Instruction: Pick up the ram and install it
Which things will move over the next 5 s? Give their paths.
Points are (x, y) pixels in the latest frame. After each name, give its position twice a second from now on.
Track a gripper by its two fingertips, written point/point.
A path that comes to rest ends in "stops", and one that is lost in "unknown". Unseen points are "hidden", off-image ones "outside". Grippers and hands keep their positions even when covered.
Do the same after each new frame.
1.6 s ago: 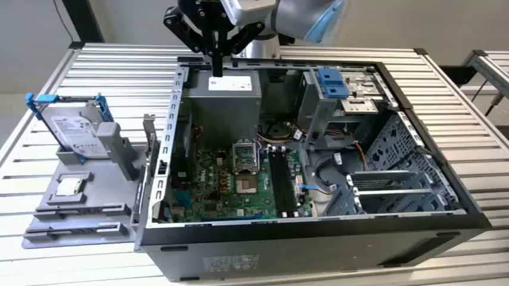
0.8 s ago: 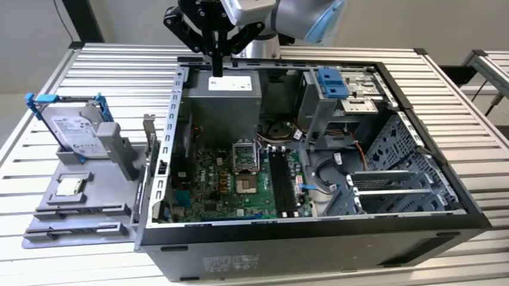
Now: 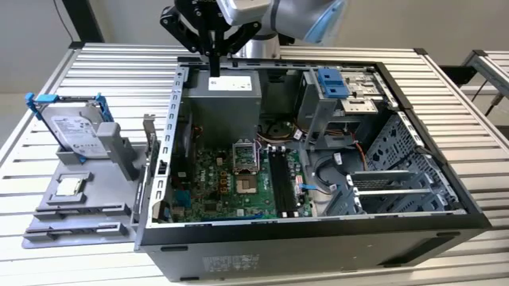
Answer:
gripper: (216, 72)/(216, 72) (208, 71)/(208, 71) (202, 71)/(202, 71) (192, 70)/(192, 70) (185, 69)/(185, 69) (174, 68)/(174, 68) (162, 67)/(162, 67) (153, 66)/(153, 66) (147, 66)/(147, 66) (145, 65)/(145, 65) (140, 65)/(140, 65)

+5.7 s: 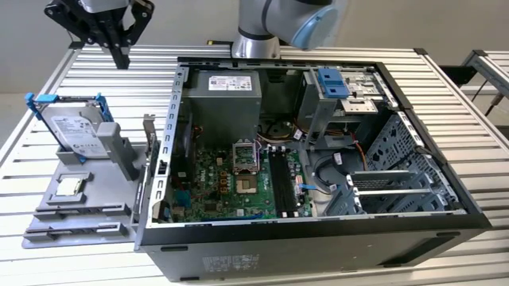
gripper: (124, 64)/(124, 64) (112, 63)/(112, 63) (101, 62)/(101, 62) (91, 61)/(91, 61) (84, 60)/(84, 60) (77, 59)/(77, 59) (71, 58)/(71, 58) (69, 57)/(69, 57) (69, 57)/(69, 57) (58, 59)/(58, 59) (49, 60)/(49, 60)

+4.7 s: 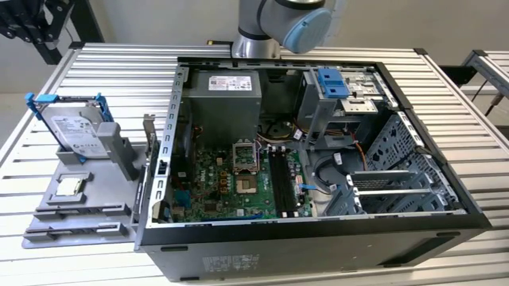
gripper: (54, 59)/(54, 59) (47, 60)/(47, 60) (39, 62)/(39, 62) (37, 62)/(37, 62) (33, 64)/(33, 64) (24, 71)/(24, 71) (19, 79)/(19, 79) (15, 87)/(15, 87) (8, 96)/(8, 96) stops

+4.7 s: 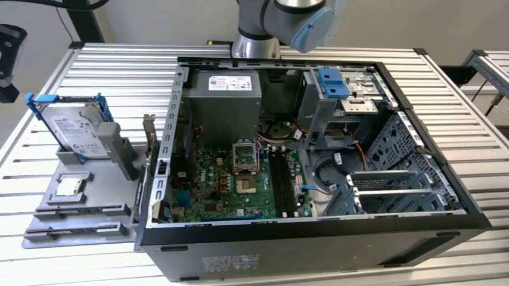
gripper: (7, 97)/(7, 97) (4, 101)/(4, 101) (1, 110)/(1, 110) outside outside outside outside stops

